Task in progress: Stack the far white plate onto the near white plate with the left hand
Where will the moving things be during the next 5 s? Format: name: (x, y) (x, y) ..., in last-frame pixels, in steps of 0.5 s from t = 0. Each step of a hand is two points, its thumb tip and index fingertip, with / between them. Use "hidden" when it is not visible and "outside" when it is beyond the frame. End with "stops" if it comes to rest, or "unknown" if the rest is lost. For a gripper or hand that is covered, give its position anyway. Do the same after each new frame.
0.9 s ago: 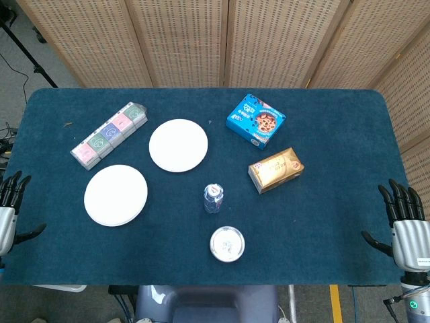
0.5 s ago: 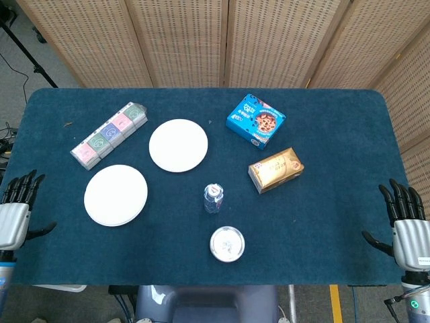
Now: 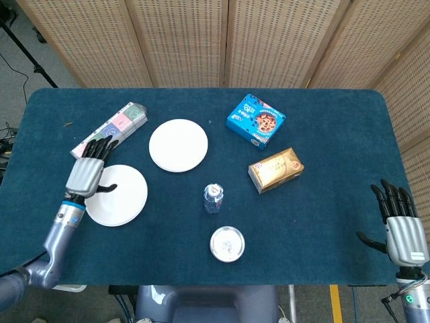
white plate: (178, 145) (178, 145) (178, 145) (179, 144) (177, 145) (170, 142) (152, 139) (133, 149) (114, 178) (111, 186) (112, 193)
left robot hand: (117, 186)/(118, 141) (144, 177)/(148, 134) (157, 174)/(163, 137) (163, 169)/(168, 151) (160, 166)/(162, 159) (152, 157)/(153, 151) (134, 148)/(135, 143) (111, 164)/(112, 155) (91, 192)/(93, 185) (85, 206)/(90, 195) (86, 219)/(93, 181)
right robot hand: (357, 233)/(372, 185) (361, 230)/(377, 182) (367, 227)/(385, 180) (369, 226)/(387, 179) (368, 227)/(386, 179) (367, 227)/(385, 180) (363, 228)/(380, 180) (361, 229)/(378, 181) stops

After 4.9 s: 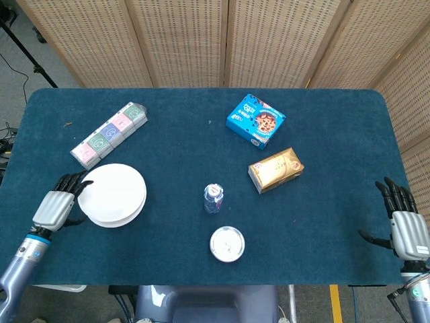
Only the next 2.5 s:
left robot hand: (86, 218)/(93, 182) (84, 223)/(89, 180) (92, 235)/(102, 189) (99, 246)/(116, 203) (96, 252)/(115, 209) (91, 255)/(110, 212)

